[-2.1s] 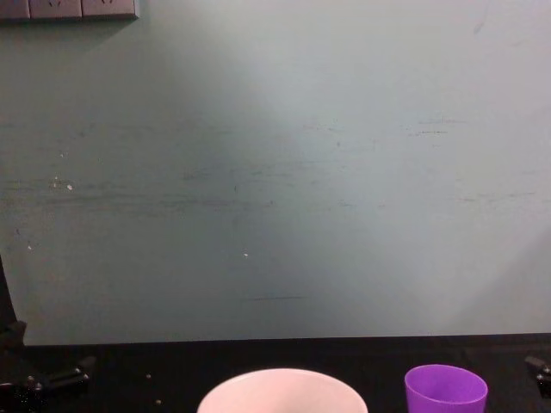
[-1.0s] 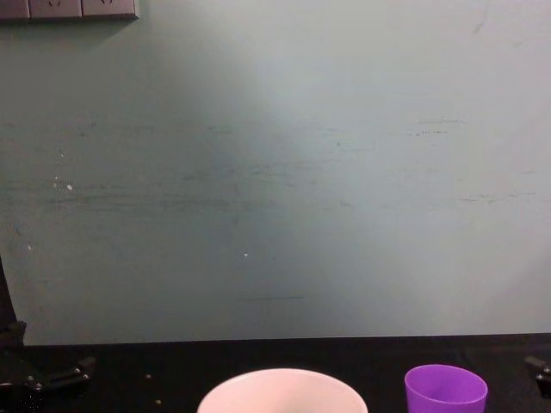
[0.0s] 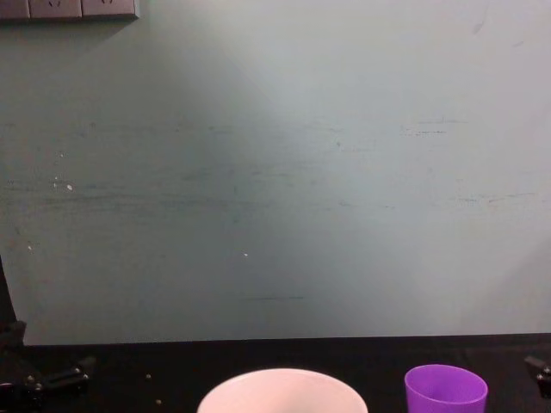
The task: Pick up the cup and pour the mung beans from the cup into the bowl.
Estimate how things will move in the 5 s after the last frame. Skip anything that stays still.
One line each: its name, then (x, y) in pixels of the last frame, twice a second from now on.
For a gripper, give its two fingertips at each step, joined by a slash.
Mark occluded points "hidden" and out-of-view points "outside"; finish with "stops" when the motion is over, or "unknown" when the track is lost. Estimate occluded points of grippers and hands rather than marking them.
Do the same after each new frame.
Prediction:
purple plastic cup: (444, 411) (444, 411) (444, 411) (444, 411) (442, 411) (440, 411) (439, 411) (440, 411) (440, 409) (458, 346) (486, 241)
robot's right gripper: (530, 364)/outside (530, 364)/outside outside outside outside/(498, 393) outside/(469, 382) (415, 411)/(465, 379) (407, 401)/(457, 369) (410, 398)/(451, 372) (413, 372)/(450, 348) (449, 226)/(489, 207)

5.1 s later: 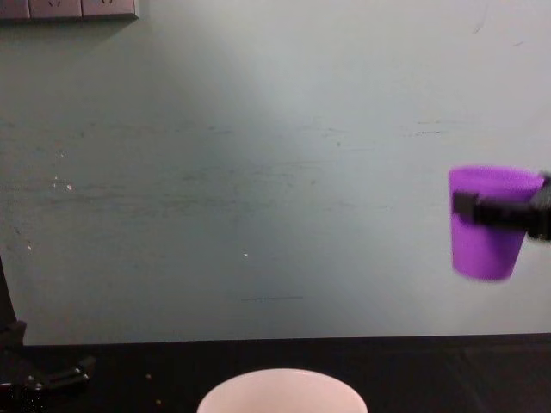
purple plastic cup: (492, 220) (500, 188) stops
robot's right gripper: (457, 198)/(497, 180) (466, 163)/(506, 145) stops

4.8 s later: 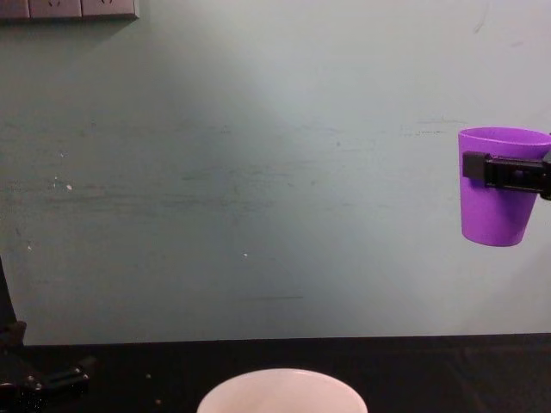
purple plastic cup: (501, 184) (501, 184) (501, 184) (501, 184) (501, 184) (501, 184) (501, 184) (501, 184) (480, 183) (433, 208) (378, 253)
robot's right gripper: (467, 161)/(507, 143) (467, 161)/(507, 143) (467, 161)/(507, 143) (467, 161)/(507, 143) (467, 161)/(507, 143) (467, 161)/(507, 143) (467, 161)/(507, 143) (467, 161)/(507, 143) (461, 161)/(500, 142) (395, 185)/(430, 164) (341, 258)/(369, 216)

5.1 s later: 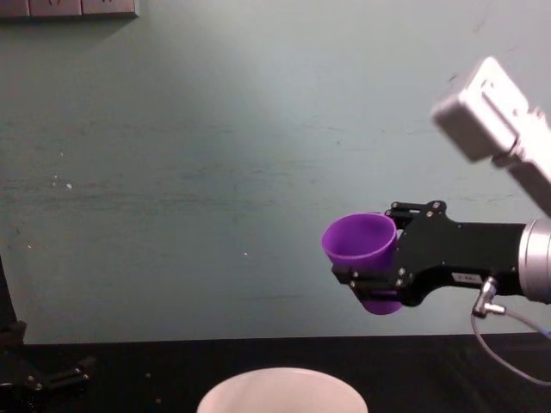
purple plastic cup: (367, 262) (356, 278) (346, 294) (335, 302) (333, 311) (332, 315) (333, 310) (333, 304) (339, 287) (376, 260) (408, 311)
mung beans: hidden hidden hidden (340, 313) (330, 331) (325, 342) hidden hidden hidden hidden hidden
robot's right gripper: (340, 268)/(366, 222) (335, 313)/(344, 251) (333, 327)/(329, 263) (325, 337)/(312, 274) (327, 347)/(307, 288) (326, 357)/(303, 300) (330, 354)/(302, 304) (330, 346)/(296, 304) (329, 334)/(297, 291) (359, 270)/(365, 206) (389, 282)/(420, 239)

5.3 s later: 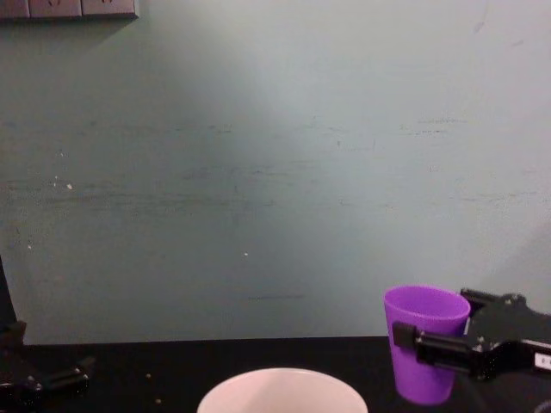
purple plastic cup: (426, 342) (429, 383) (426, 404) (428, 406) (432, 410) stops
robot's right gripper: (398, 329)/(427, 298) (406, 369)/(432, 338) (403, 399)/(426, 365) (404, 400)/(428, 367) (402, 407)/(434, 361) (410, 331)/(447, 296) (503, 253)/outside (521, 265)/outside stops

